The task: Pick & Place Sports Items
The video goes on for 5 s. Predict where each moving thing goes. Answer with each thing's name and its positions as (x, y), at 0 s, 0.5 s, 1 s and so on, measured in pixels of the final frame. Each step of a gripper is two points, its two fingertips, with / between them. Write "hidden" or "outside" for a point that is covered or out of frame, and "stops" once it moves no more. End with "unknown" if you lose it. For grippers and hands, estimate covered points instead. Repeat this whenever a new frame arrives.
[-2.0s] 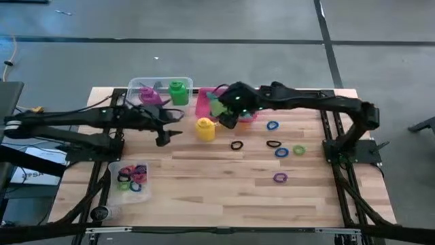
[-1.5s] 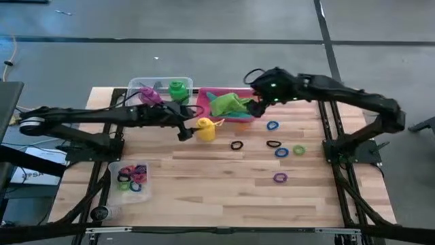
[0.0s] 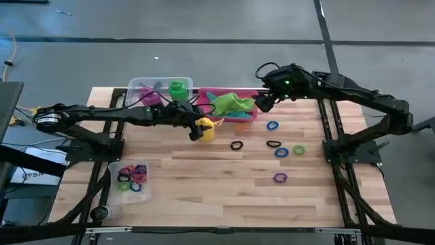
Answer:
yellow bottle: (205, 129) (206, 129) (198, 115) (169, 98) (159, 91) (162, 92) (166, 97) (168, 102) stops
left gripper: (212, 127)/(209, 118) (213, 126)/(209, 118) (198, 112)/(192, 105) (170, 95)/(163, 89) (161, 89)/(154, 84) (167, 91)/(160, 86) (172, 96)/(166, 91) (175, 100)/(167, 92) (175, 101)/(166, 90) (177, 99)/(167, 89) (181, 102)/(169, 92)
right gripper: (251, 97)/(259, 90) (251, 97)/(259, 90) (253, 98)/(260, 91) (253, 98)/(260, 91) (252, 98)/(259, 90) (251, 97)/(259, 90) (251, 97)/(259, 90) (251, 97)/(259, 90) (251, 97)/(259, 90) (252, 99)/(258, 91) (255, 114)/(260, 105)

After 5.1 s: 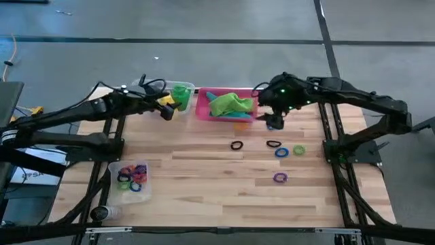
black hair tie: (237, 145) (237, 145) (237, 145) (237, 145) (237, 145) (237, 145) (235, 145) (234, 145) (237, 145) (232, 134) (226, 126)
left gripper: (182, 103)/(170, 93) (186, 108)/(173, 97) (186, 108)/(173, 97) (185, 108)/(173, 97) (185, 108)/(173, 97) (185, 108)/(173, 97) (185, 108)/(173, 97) (185, 108)/(173, 97) (185, 108)/(173, 97) (185, 108)/(173, 97) (202, 116)/(193, 105)
right gripper: (256, 118)/(261, 109) (252, 129)/(257, 120) (244, 135)/(248, 126) (237, 140)/(240, 132) (234, 144)/(236, 137) (234, 145)/(235, 139) (234, 145)/(235, 142) (234, 145)/(235, 143) (237, 144)/(237, 142) (231, 133)/(231, 131) (225, 125)/(225, 122)

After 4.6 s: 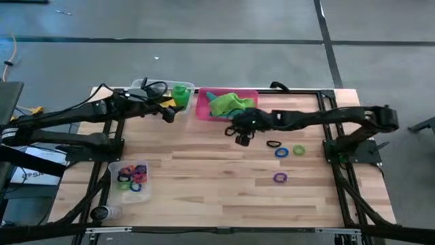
black hair tie: (230, 131) (225, 125) (223, 122) (221, 121) (219, 120) (218, 120) (218, 120) (217, 120) (211, 121) (194, 129) (170, 148)
left gripper: (186, 108)/(173, 97) (206, 118)/(198, 106) (220, 124)/(212, 112) (224, 124)/(217, 115) (224, 122)/(218, 115) (222, 121)/(218, 117) (221, 121)/(219, 118) (219, 121)/(218, 119) (214, 122)/(212, 120) (197, 129)/(196, 127) (171, 148)/(171, 146)
right gripper: (229, 130)/(230, 128) (223, 123)/(224, 121) (222, 121)/(222, 119) (220, 119)/(220, 117) (218, 118)/(219, 116) (218, 118)/(219, 116) (218, 119)/(218, 116) (217, 120)/(218, 115) (215, 122)/(219, 114) (215, 122)/(220, 115) (215, 126)/(220, 118)

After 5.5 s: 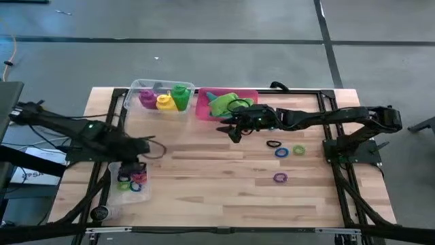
black hair tie: (139, 168) (126, 178) (125, 177) stops
left gripper: (139, 168)/(139, 166) (125, 177)/(128, 176) (128, 178)/(135, 176) (130, 180)/(141, 175) (154, 167)/(159, 160) (179, 153)/(177, 145) (190, 147)/(189, 141) stops
right gripper: (215, 129)/(220, 122) (216, 123)/(222, 116) (223, 120)/(229, 114) (229, 117)/(235, 111) (250, 128)/(254, 120) (271, 139)/(273, 130) (279, 139)/(278, 131) (277, 140)/(276, 132) (275, 142)/(274, 135) (275, 144)/(273, 138) (274, 145)/(274, 142)

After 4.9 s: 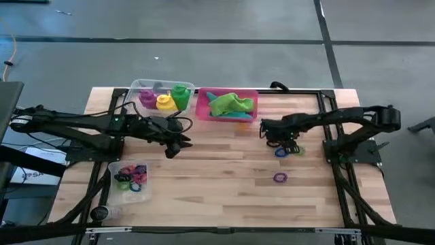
black hair tie: (273, 144) (271, 144) (260, 142) (246, 137) (233, 132) (223, 127) (223, 127) (221, 127) (219, 127) stops
left gripper: (193, 145)/(192, 140) (193, 145)/(192, 140) (193, 144)/(192, 138) (198, 138)/(196, 132) (205, 131)/(202, 124) (212, 126)/(209, 119) (217, 131)/(216, 124) (219, 131)/(220, 124) (222, 131)/(223, 125) (222, 128)/(222, 125) (220, 127)/(220, 125)
right gripper: (275, 145)/(274, 142) (272, 145)/(272, 143) (261, 142)/(261, 140) (247, 138)/(247, 136) (234, 133)/(235, 131) (224, 129)/(225, 127) (224, 129)/(225, 127) (222, 129)/(223, 127) (220, 130)/(221, 128) (220, 131)/(222, 126) (218, 135)/(222, 126)

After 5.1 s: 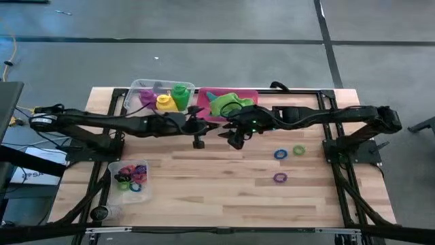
black hair tie: (215, 126) (200, 130) (169, 154) (141, 171) (126, 178) (124, 183) stops
left gripper: (219, 127)/(219, 125) (204, 131)/(204, 129) (173, 155)/(173, 153) (143, 171)/(144, 169) (126, 179)/(128, 178) (122, 183)/(132, 179) (137, 180)/(144, 174) (169, 166)/(167, 157) (183, 153)/(179, 147) (185, 148)/(180, 142) (185, 146)/(180, 141)
right gripper: (217, 135)/(222, 127) (216, 135)/(221, 125) (216, 133)/(221, 124) (216, 131)/(222, 122) (215, 130)/(222, 122) (221, 130)/(226, 122) (243, 135)/(242, 126) (263, 146)/(261, 137) (275, 153)/(273, 144) (278, 156)/(275, 148) (279, 156)/(276, 148)

